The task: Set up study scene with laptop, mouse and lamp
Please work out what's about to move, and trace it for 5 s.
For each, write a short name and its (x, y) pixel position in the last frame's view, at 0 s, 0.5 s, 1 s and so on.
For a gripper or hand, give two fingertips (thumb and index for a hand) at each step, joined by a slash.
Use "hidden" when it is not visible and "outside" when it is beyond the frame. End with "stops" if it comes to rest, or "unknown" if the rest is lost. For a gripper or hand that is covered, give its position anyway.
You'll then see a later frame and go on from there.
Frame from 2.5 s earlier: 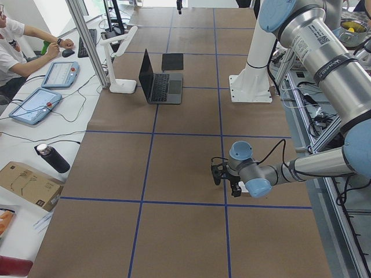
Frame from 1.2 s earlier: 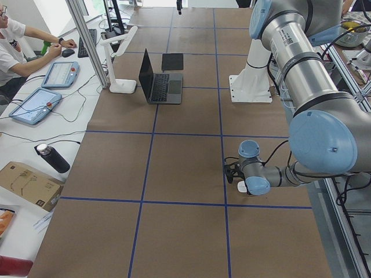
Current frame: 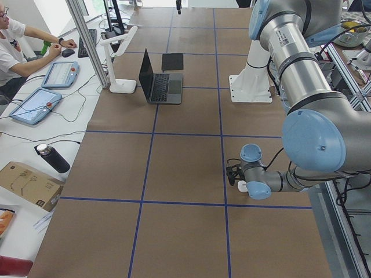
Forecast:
white computer mouse: (249, 186) (247, 173) (241, 157) (232, 138) (222, 120) (211, 103) (201, 89) (190, 74) (181, 62) (176, 61) (174, 60)
robot's left gripper: (249, 192)/(246, 182) (248, 180)/(245, 170) (246, 162)/(244, 152) (235, 144)/(233, 135) (220, 126)/(220, 117) (208, 104)/(208, 97) (196, 87)/(197, 80) (186, 73)/(187, 67) (179, 67)/(180, 61) (174, 65)/(176, 60) (172, 64)/(174, 59)

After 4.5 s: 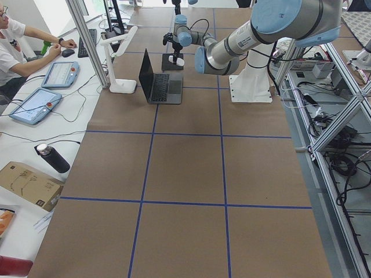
human hand (person's right) on the left: (55, 44)/(60, 46) (55, 44)/(60, 46) (55, 44)/(60, 46) (55, 44)/(60, 46) (55, 44)/(60, 46) (55, 44)/(60, 46) (55, 44)/(60, 46) (55, 44)/(60, 46) (56, 44)/(60, 46) (58, 45)/(63, 47) (62, 46)/(68, 49)
robot's left gripper: (174, 65)/(176, 60) (172, 64)/(174, 59) (172, 64)/(173, 59) (171, 66)/(172, 61) (171, 67)/(172, 59) (170, 60)/(171, 52) (164, 62)/(167, 54) (153, 86)/(158, 77) (140, 121)/(149, 109) (135, 158)/(145, 144) (137, 174)/(146, 157)

